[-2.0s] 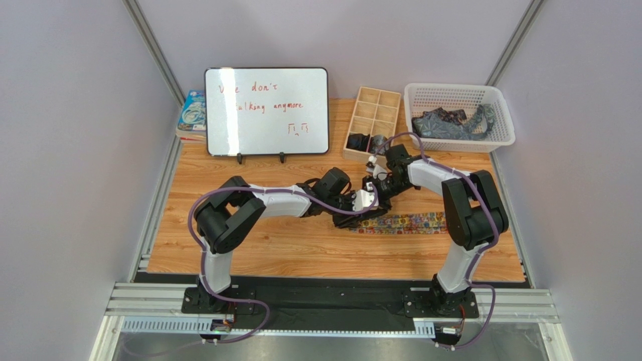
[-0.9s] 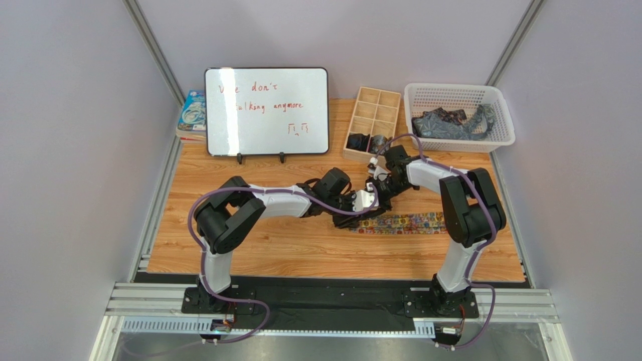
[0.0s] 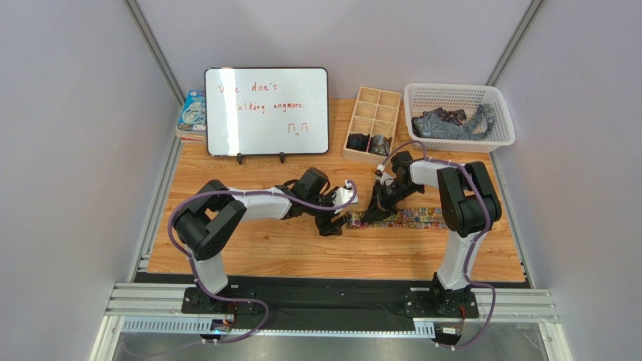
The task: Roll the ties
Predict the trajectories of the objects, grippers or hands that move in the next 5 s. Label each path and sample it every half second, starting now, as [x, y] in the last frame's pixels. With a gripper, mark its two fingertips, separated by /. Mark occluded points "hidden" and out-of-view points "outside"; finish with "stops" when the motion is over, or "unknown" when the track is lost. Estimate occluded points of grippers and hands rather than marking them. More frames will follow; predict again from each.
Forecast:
robot's left gripper: [339, 215]/[342, 234] [352, 205]/[354, 227] [354, 214]/[354, 219] [350, 214]/[351, 219] [344, 213]/[345, 218] [341, 217]/[342, 222] [341, 217]/[342, 222] [340, 213]/[342, 224] [330, 211]/[333, 227] [336, 212]/[338, 222] [339, 210]/[340, 223]
robot's right gripper: [364, 223]/[364, 223] [360, 220]/[360, 220] [358, 214]/[358, 214] [364, 206]/[369, 208] [365, 212]/[369, 214] [360, 206]/[363, 207] [345, 213]/[350, 216] stops

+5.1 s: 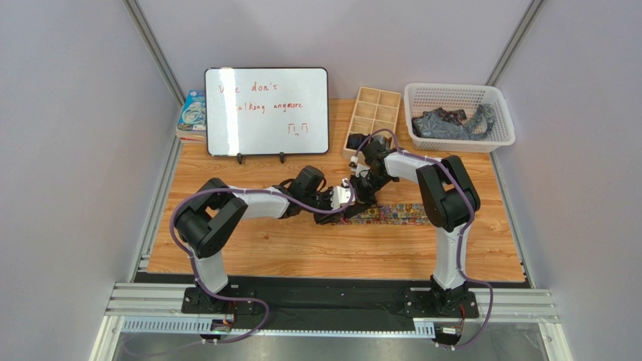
robot's left gripper: [339, 213]/[340, 221] [337, 213]/[338, 218] [338, 213]/[338, 217] [337, 211]/[338, 218] [334, 207]/[336, 224] [337, 207]/[339, 225] [345, 204]/[347, 222] [346, 212]/[347, 221] [346, 214]/[347, 223] [346, 216]/[347, 225] [353, 215]/[353, 224]
robot's right gripper: [346, 217]/[346, 217] [348, 201]/[351, 203] [338, 206]/[343, 209] [340, 210]/[340, 210] [346, 211]/[346, 211] [358, 214]/[358, 214] [355, 215]/[355, 215] [353, 216]/[353, 216] [350, 218]/[350, 218] [350, 218]/[350, 218] [359, 210]/[364, 213]

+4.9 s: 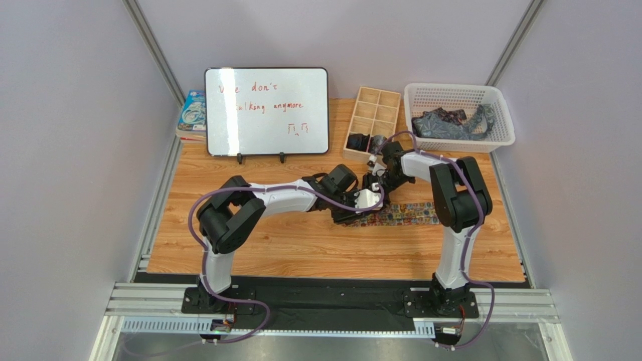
robot's left gripper: [351, 215]/[352, 224] [354, 215]/[355, 224] [354, 215]/[355, 224] [351, 213]/[351, 226] [339, 208]/[342, 229] [346, 210]/[349, 226] [351, 216]/[353, 226] [351, 218]/[352, 228] [358, 219]/[358, 229] stops

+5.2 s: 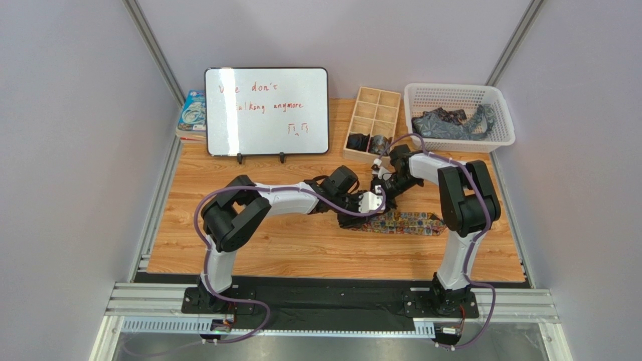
colorful patterned tie: [395, 223] [386, 210] [383, 210] [380, 210] [380, 210] [379, 213] [381, 214] [383, 220] stops
robot's left gripper: [360, 216]/[360, 229] [345, 224]/[346, 242] [341, 214]/[349, 235] [351, 221]/[358, 235] [353, 221]/[357, 230] [347, 221]/[348, 229] [351, 219]/[351, 228] [348, 220]/[348, 228] stops
robot's right gripper: [364, 218]/[364, 218] [368, 220]/[368, 220] [366, 222]/[366, 222] [361, 225]/[361, 225] [359, 225]/[359, 225] [352, 224]/[352, 224] [364, 218]/[365, 218] [363, 224]/[364, 225] [357, 215]/[363, 219] [353, 216]/[358, 220] [354, 218]/[354, 218]

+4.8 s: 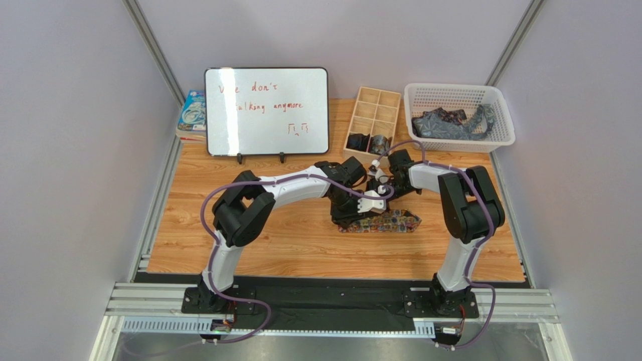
colorful patterned tie: [380, 223] [377, 221] [371, 218] [370, 218] [370, 218] [369, 218] [369, 219] [367, 221] [368, 223] stops
robot's left gripper: [346, 220]/[346, 228] [341, 216]/[340, 233] [337, 209]/[341, 230] [339, 212]/[344, 230] [344, 205]/[349, 230] [349, 211]/[353, 229] [339, 219]/[340, 228] [338, 222]/[339, 231] [340, 218]/[340, 227] [337, 213]/[338, 230] [337, 206]/[338, 228]

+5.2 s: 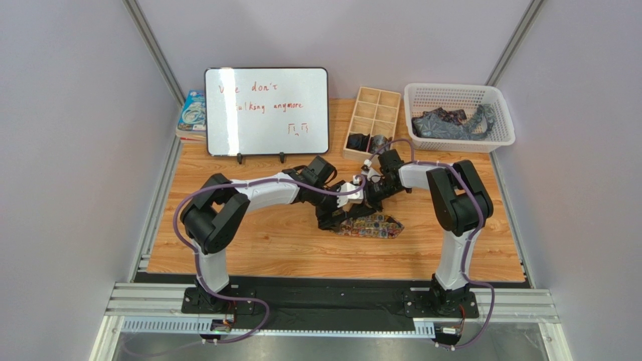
robot's left gripper: [339, 210]/[340, 230] [340, 217]/[340, 224] [338, 220]/[338, 227] [337, 216]/[337, 223] [348, 208]/[349, 214] [348, 208]/[349, 215] [348, 210]/[349, 217] [348, 211]/[349, 220] [335, 213]/[339, 233] [341, 211]/[345, 232] [344, 218]/[346, 226]
robot's right gripper: [349, 217]/[349, 217] [361, 209]/[364, 210] [364, 226]/[367, 227] [369, 226]/[371, 227] [380, 208]/[382, 208] [364, 193]/[372, 197] [356, 203]/[361, 207] [357, 211]/[358, 211] [358, 218]/[358, 218] [354, 218]/[354, 218] [352, 216]/[355, 216]

